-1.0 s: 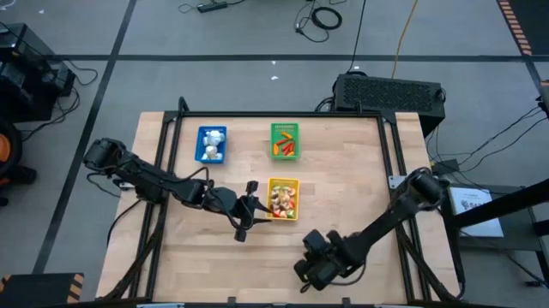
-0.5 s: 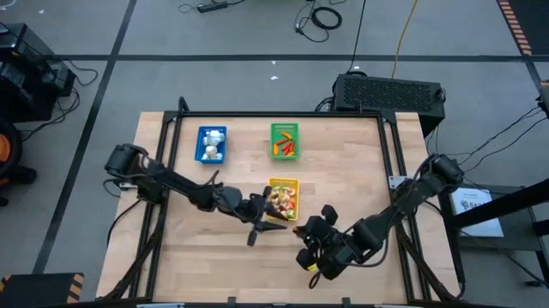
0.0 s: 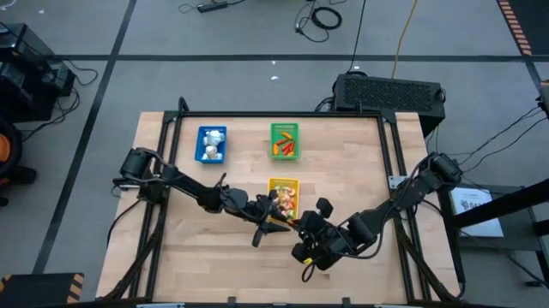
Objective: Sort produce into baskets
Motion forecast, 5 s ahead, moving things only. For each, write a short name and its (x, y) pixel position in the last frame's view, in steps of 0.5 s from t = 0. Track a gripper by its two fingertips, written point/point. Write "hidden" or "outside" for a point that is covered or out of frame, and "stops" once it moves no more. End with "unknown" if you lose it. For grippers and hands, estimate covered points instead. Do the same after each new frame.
orange chili pepper: (290, 222) (287, 218) (286, 215) (287, 210) (285, 179) (280, 150) stops
robot's left gripper: (292, 224)/(291, 231) (294, 219)/(292, 226) (294, 218)/(292, 225) (293, 220)/(293, 222) (293, 185)/(293, 187) (284, 146)/(284, 147) (280, 141)/(283, 143) (278, 143)/(281, 146) (270, 139)/(273, 144) (242, 139)/(245, 144) (228, 152)/(230, 157)
robot's right gripper: (291, 223)/(291, 222) (289, 218)/(290, 217) (287, 215)/(287, 214) (286, 217)/(289, 212) (295, 214)/(301, 204) (301, 210)/(307, 199) (301, 210)/(307, 200) (301, 210)/(308, 200) (302, 203)/(306, 193) (306, 183)/(307, 177) (319, 183)/(319, 183)

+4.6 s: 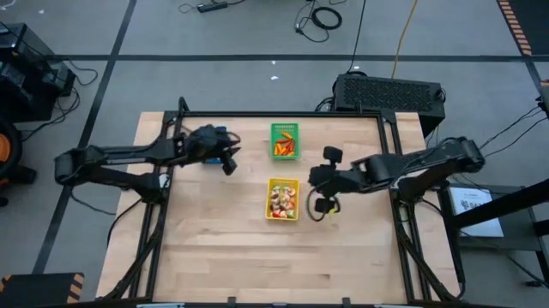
robot's left gripper: (238, 143)/(241, 147) (226, 155)/(228, 160) (217, 165)/(218, 169) (211, 167)/(211, 172) stops
robot's right gripper: (308, 181)/(309, 177) (321, 181)/(321, 181) (330, 183)/(330, 183) (336, 182)/(336, 182) stops

